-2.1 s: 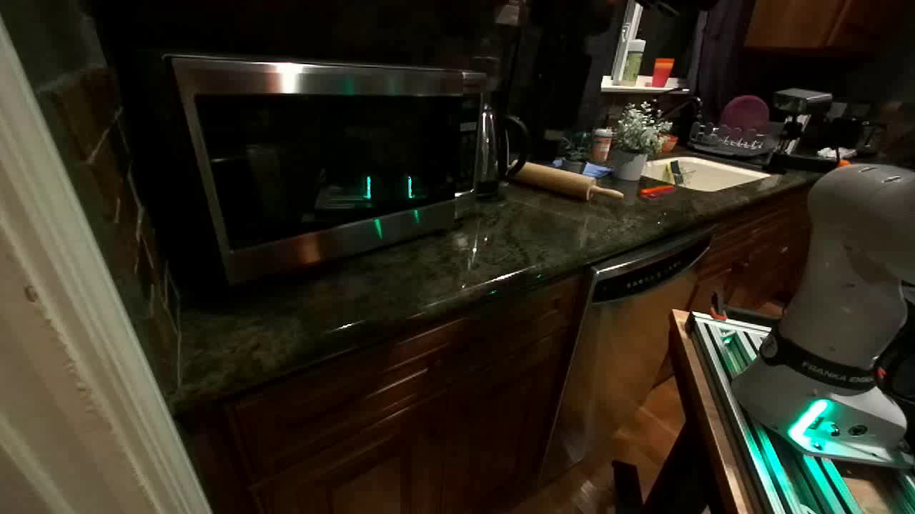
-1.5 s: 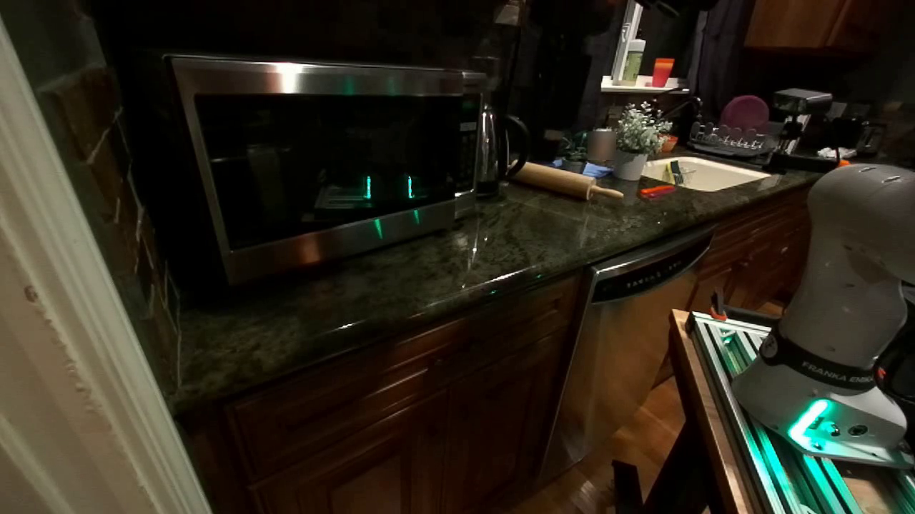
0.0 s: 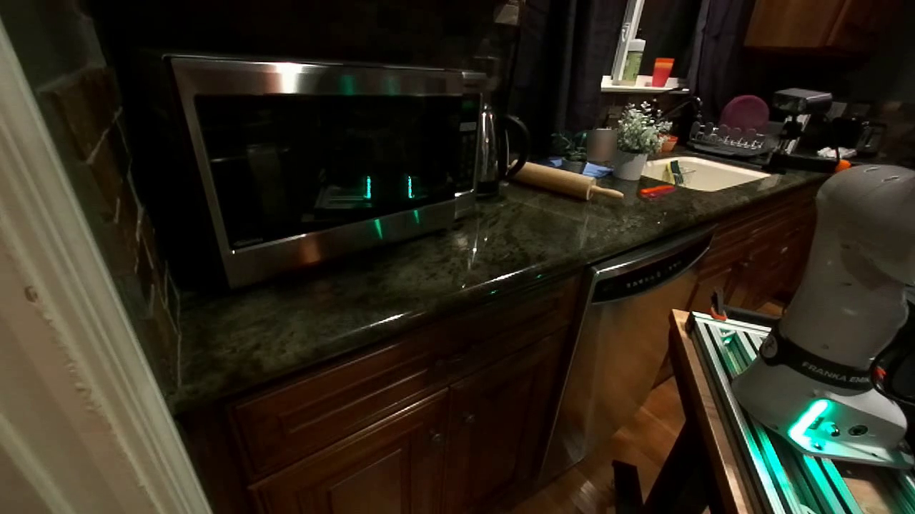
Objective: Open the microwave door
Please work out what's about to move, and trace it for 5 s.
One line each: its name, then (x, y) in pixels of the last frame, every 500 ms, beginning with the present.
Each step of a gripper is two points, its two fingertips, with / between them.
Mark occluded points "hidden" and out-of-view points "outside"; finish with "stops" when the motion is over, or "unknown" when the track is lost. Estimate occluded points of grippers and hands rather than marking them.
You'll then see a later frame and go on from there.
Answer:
steel and black glass microwave door: (326, 160) (326, 160) (326, 160) (326, 160) (326, 160) (327, 160) (332, 162) (337, 163) (347, 169) (356, 175) (364, 182)
black robot gripper: outside outside outside outside (422, 43)/(430, 44) (429, 68)/(436, 68) (437, 73)/(445, 73) (445, 77)/(454, 77) (449, 81)/(458, 81) (457, 85)/(467, 85) (470, 87)/(480, 87)

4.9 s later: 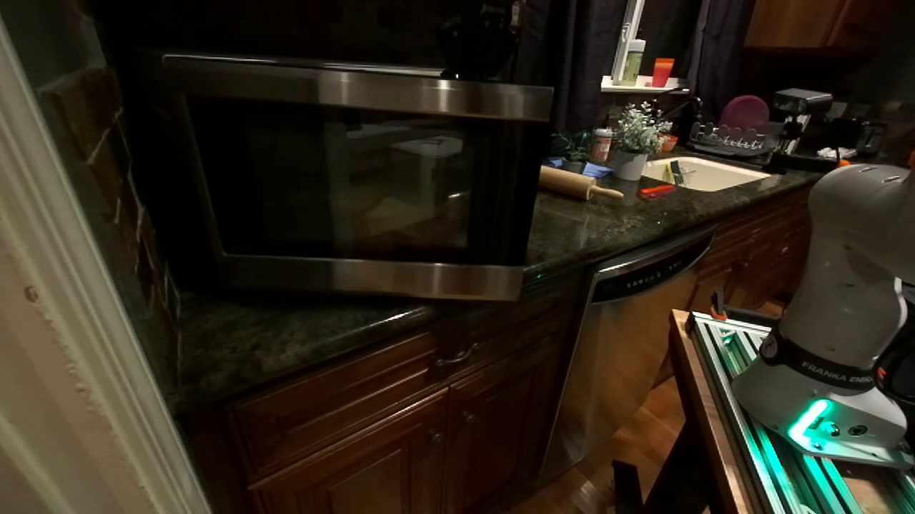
steel and black glass microwave door: (363, 180) (368, 186) (370, 194) (369, 198) (370, 197) (370, 195) (370, 193) (370, 191) (369, 191) (370, 193) (368, 199)
black robot gripper: (467, 87)/(478, 87) (477, 89)/(487, 89) (489, 90)/(499, 90) (495, 87)/(505, 87) (497, 74)/(506, 74) (495, 64)/(504, 64) (492, 70)/(500, 70) (477, 85)/(485, 85) (467, 91)/(476, 91) (460, 96)/(469, 96) (448, 100)/(458, 100)

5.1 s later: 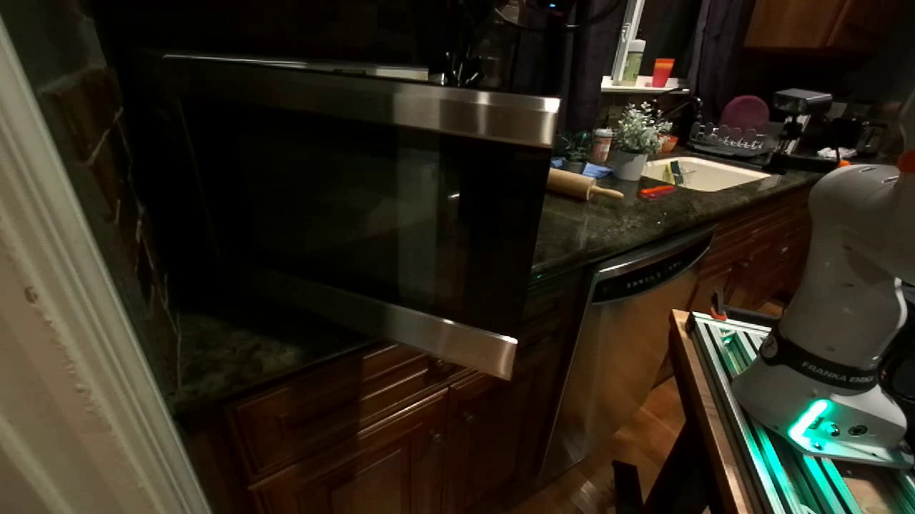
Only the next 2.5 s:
black robot gripper: (443, 101)/(453, 101) (427, 101)/(437, 101) (439, 80)/(449, 80) (465, 46)/(473, 46) outside outside

